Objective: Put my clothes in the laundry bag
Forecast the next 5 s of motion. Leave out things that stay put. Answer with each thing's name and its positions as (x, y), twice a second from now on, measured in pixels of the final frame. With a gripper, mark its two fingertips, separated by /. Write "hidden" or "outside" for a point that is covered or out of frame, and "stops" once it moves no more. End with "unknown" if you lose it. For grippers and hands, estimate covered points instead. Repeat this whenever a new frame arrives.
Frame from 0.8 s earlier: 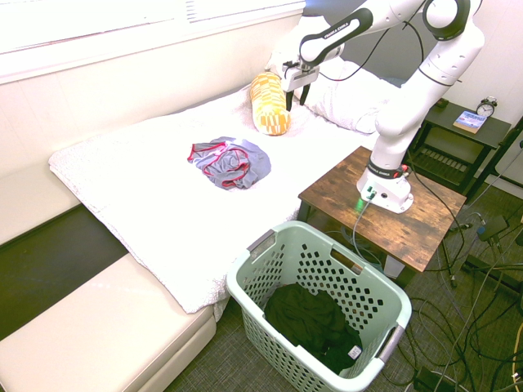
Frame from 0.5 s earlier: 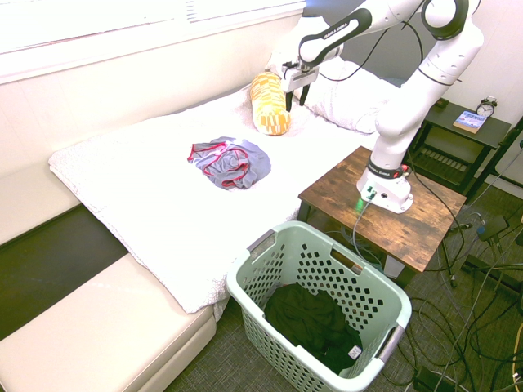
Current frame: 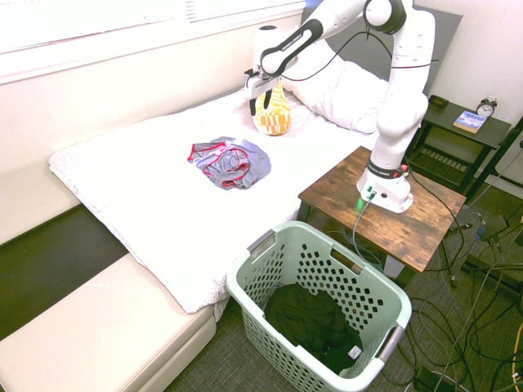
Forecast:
gray garment with red trim: (232, 163) (232, 163) (232, 163) (232, 163) (232, 163) (232, 163) (232, 163) (230, 161) (224, 155) (218, 150) (215, 148)
robot gripper: (253, 115)/(266, 109) (239, 132)/(251, 124) (235, 145)/(246, 138) (236, 158)/(247, 151) (237, 166)/(248, 159) (237, 168)/(248, 163) (237, 167)/(246, 162) (236, 160)/(241, 156) (228, 143)/(232, 140) (220, 126)/(223, 124) (213, 117)/(216, 115)

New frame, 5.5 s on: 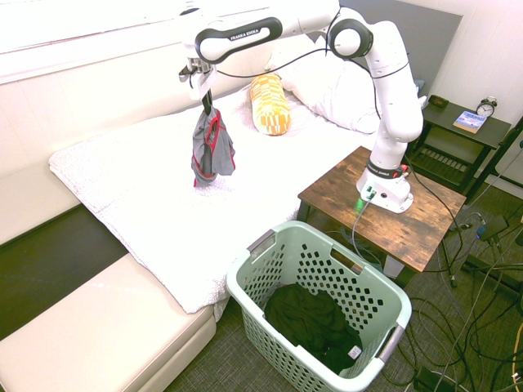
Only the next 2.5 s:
gray garment with red trim: (212, 149) (231, 188) (301, 231) (334, 261) (330, 282) (325, 303)
robot gripper: (208, 114)/(210, 112) (231, 148)/(232, 145) (313, 189)/(312, 185) (358, 208)/(355, 201) (361, 211)/(356, 200) (365, 214)/(357, 199)

